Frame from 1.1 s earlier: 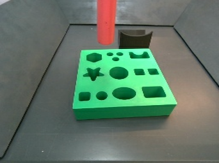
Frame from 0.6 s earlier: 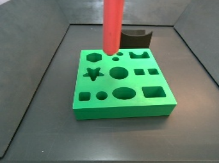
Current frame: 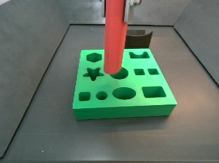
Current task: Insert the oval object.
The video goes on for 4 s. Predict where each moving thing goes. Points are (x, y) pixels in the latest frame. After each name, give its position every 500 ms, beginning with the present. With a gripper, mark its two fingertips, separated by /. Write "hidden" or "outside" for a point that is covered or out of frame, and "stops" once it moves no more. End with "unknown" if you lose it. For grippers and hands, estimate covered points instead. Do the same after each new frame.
red oval peg: (115, 34) (122, 45) (129, 54) (134, 61) (133, 61) (130, 62) (128, 64) (129, 66) (127, 69)
gripper: (126, 19)/(108, 15) (130, 36)/(116, 29) (142, 52)/(130, 44) (138, 57)/(132, 46) (136, 57)/(132, 46) (133, 58)/(130, 48) (129, 59)/(127, 48) (131, 63)/(129, 52) (128, 68)/(126, 57)

